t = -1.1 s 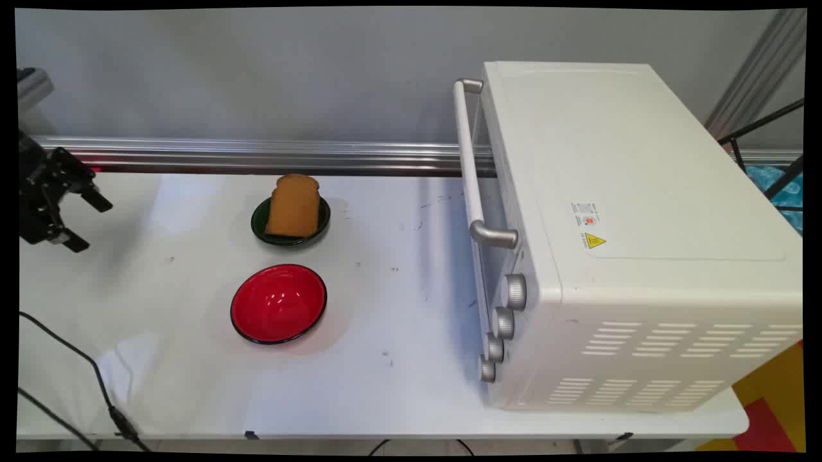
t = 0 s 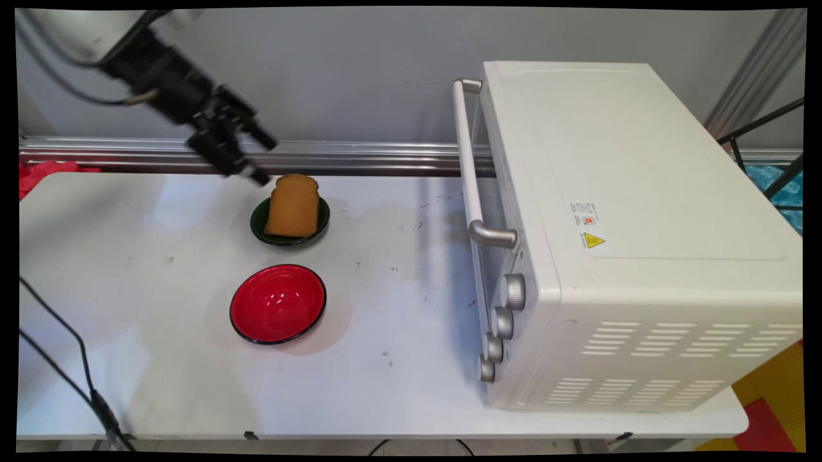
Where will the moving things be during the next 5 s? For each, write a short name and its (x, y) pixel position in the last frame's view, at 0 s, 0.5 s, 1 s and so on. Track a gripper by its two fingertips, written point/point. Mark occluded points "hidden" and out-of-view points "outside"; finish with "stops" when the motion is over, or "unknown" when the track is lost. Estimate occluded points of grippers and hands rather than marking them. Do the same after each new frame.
white-framed glass oven door: (485, 209) (485, 209) (485, 209) (485, 209) (485, 209) (485, 209) (485, 209) (484, 209) (468, 210) (447, 214) (427, 221)
black robot gripper: (266, 181)/(274, 145) (337, 147)/(338, 113) (401, 117)/(398, 85) (425, 118)/(423, 87) (447, 119)/(446, 101) (469, 126)/(461, 109) (484, 140)/(473, 126) (482, 151)/(471, 139) (458, 158)/(448, 148) (418, 172)/(409, 161) (382, 189)/(376, 178)

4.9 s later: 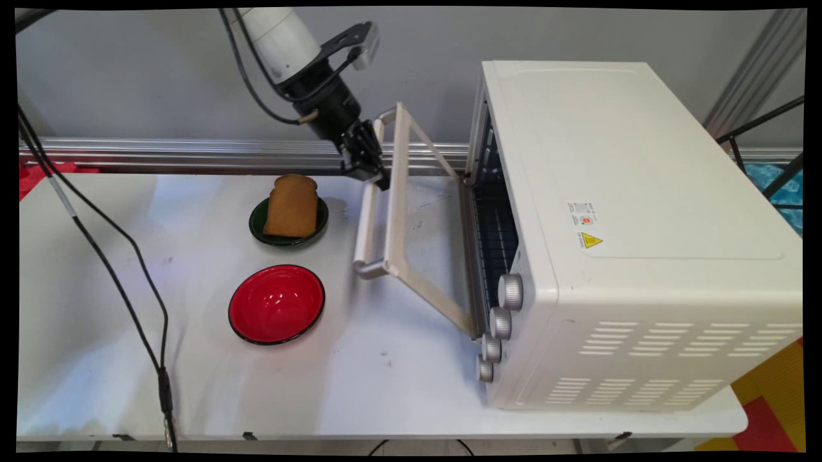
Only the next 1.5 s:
white-framed glass oven door: (429, 219) (415, 229) (408, 236) (405, 241)
black robot gripper: (385, 187)/(379, 176) (365, 204)/(358, 193) (352, 221)/(346, 209) (345, 231)/(340, 219)

